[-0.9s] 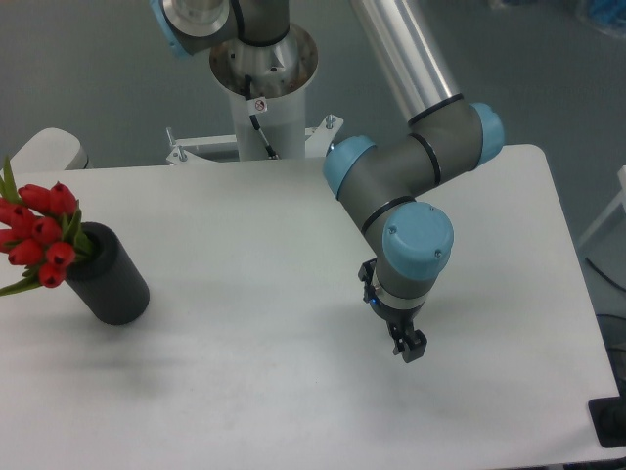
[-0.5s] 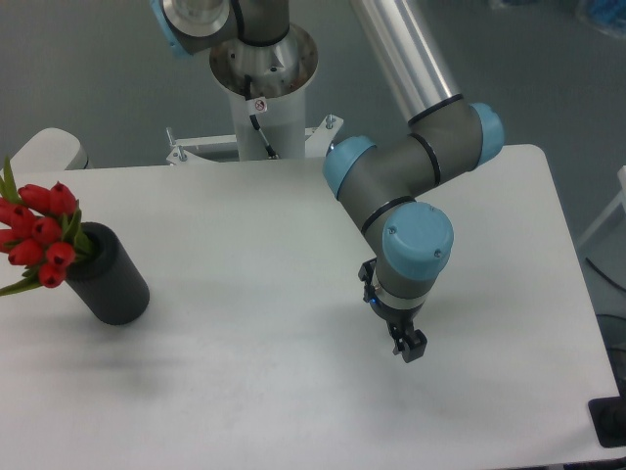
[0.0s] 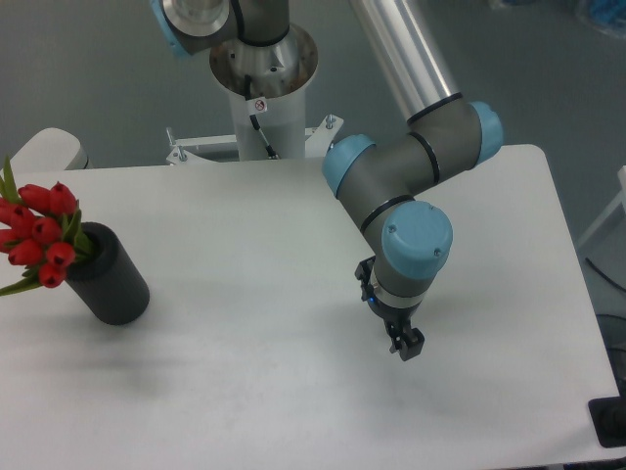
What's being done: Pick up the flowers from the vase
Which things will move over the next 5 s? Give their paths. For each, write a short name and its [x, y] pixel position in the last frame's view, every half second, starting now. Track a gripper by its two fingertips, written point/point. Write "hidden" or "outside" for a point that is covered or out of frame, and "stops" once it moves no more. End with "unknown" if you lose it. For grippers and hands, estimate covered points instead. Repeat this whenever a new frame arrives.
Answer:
red tulip bouquet: [51, 242] [51, 242] [51, 242] [51, 242] [51, 242] [51, 242] [51, 242] [51, 242] [47, 239] [42, 236] [43, 232]
gripper: [394, 345]/[367, 298] [362, 338]/[335, 291] [301, 316]/[275, 269] [231, 282]/[207, 234] [155, 259]/[135, 208] [128, 264]/[104, 211] [94, 269]/[74, 215] [68, 271]/[50, 213] [70, 272]/[51, 215] [54, 250]/[50, 237] [51, 243]/[49, 237]

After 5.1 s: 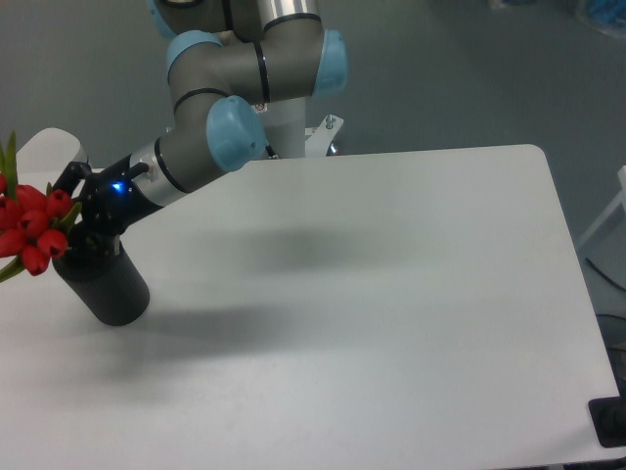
red tulip bouquet: [43, 231] [47, 224] [54, 218] [62, 216] [89, 211] [136, 224] [199, 261] [256, 289] [279, 271] [335, 297] [369, 318]
gripper: [45, 240]/[43, 235] [41, 234]/[39, 228] [43, 231]/[40, 225] [47, 231]/[44, 224] [62, 225]/[58, 218] [125, 238]/[120, 230] [212, 288]/[207, 283] [267, 297]/[265, 295] [288, 271]/[287, 269] [342, 294]/[342, 294] [368, 320]/[368, 320]

